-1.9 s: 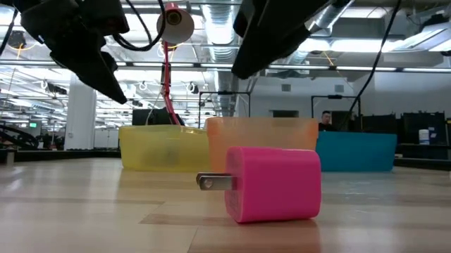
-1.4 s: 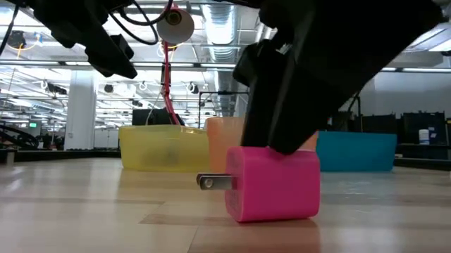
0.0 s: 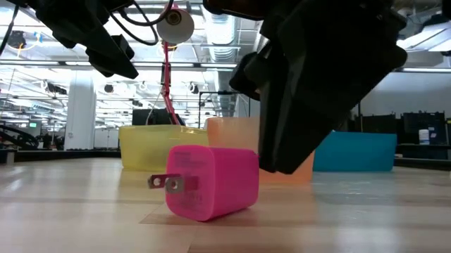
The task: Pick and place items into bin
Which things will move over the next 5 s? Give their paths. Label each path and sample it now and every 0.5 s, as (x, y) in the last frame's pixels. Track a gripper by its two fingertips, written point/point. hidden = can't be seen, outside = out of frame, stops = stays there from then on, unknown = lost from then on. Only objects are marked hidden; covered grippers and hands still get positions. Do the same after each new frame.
pink USB wall charger: (210, 183) (203, 182) (198, 181) (197, 181) (193, 176) (186, 167) (141, 92) (173, 65) (274, 99) (270, 141) (283, 159)
robot's right gripper: (274, 169)/(263, 169) (257, 163)/(233, 157) (220, 143)/(189, 134) (212, 129)/(172, 121) (206, 209)/(171, 183) (195, 203)/(181, 192) (122, 111)/(131, 122) (206, 87)/(210, 89) (276, 109)/(276, 103) (264, 135)/(266, 128) (257, 137)/(259, 133)

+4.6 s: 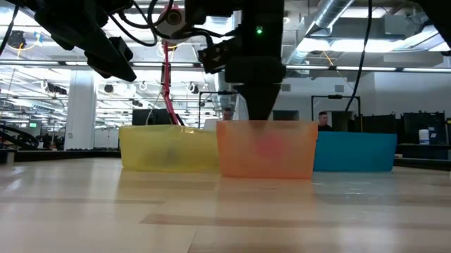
pink USB wall charger: (271, 148) (286, 162) stops
robot's left gripper: (136, 78)/(121, 60) (136, 78)/(121, 61) (137, 77)/(122, 60) (142, 71)/(132, 49) (156, 72)/(154, 49) outside outside outside outside (390, 46)/(390, 46) (414, 84)/(414, 84)
robot's right gripper: (256, 135)/(259, 129) (259, 136)/(260, 133) (290, 31)/(285, 35) outside outside (427, 53)/(427, 60) outside outside (375, 108)/(375, 108) outside outside

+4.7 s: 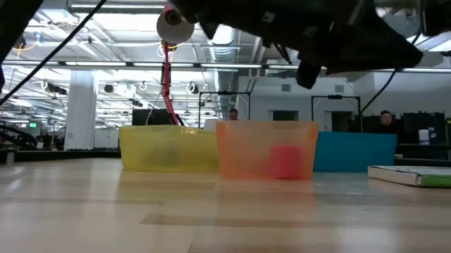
flat white and green box: (417, 176) (417, 176) (417, 176) (417, 175) (407, 177) (399, 179) stops
robot's left gripper: (420, 59)/(420, 59) (400, 91)/(400, 91) (402, 93)/(402, 93) (398, 95)/(398, 95) (393, 106)/(393, 106) (388, 139)/(388, 139) (381, 158)/(381, 158) (403, 89)/(403, 89) (408, 164)/(408, 164) (403, 163)/(403, 163) (398, 175)/(398, 175)
robot's right gripper: outside outside outside outside (431, 171)/(431, 171) (432, 153)/(432, 153) outside outside outside outside outside

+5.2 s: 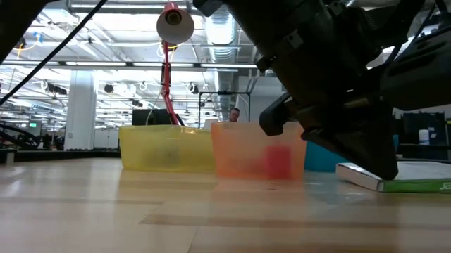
flat white and green box: (397, 176) (396, 176) (390, 178) (395, 171) (395, 160) (372, 103) (348, 76) (338, 99) (343, 125) (342, 141) (345, 149)
robot's left gripper: (387, 180)/(387, 180) (391, 188)/(391, 188) (373, 185)/(373, 185) (368, 205)/(368, 205) (375, 197)/(375, 197) (316, 87)/(316, 87) outside outside stops
robot's right gripper: outside outside (430, 167)/(435, 182) (418, 163)/(427, 186) (418, 147)/(420, 164) (398, 110)/(398, 117) (339, 53)/(341, 57) (343, 105)/(345, 106) (348, 127)/(348, 126) (341, 148)/(340, 144) (341, 133)/(336, 124)

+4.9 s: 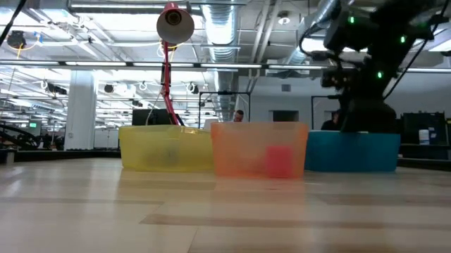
robot's left gripper: outside outside outside outside outside outside outside (43, 17)/(43, 17) stops
robot's right gripper: (339, 141)/(336, 133) (363, 64)/(355, 65) outside/(355, 2) outside outside/(389, 13) (414, 3)/(379, 28) (415, 5)/(380, 29) (414, 24)/(380, 46) stops

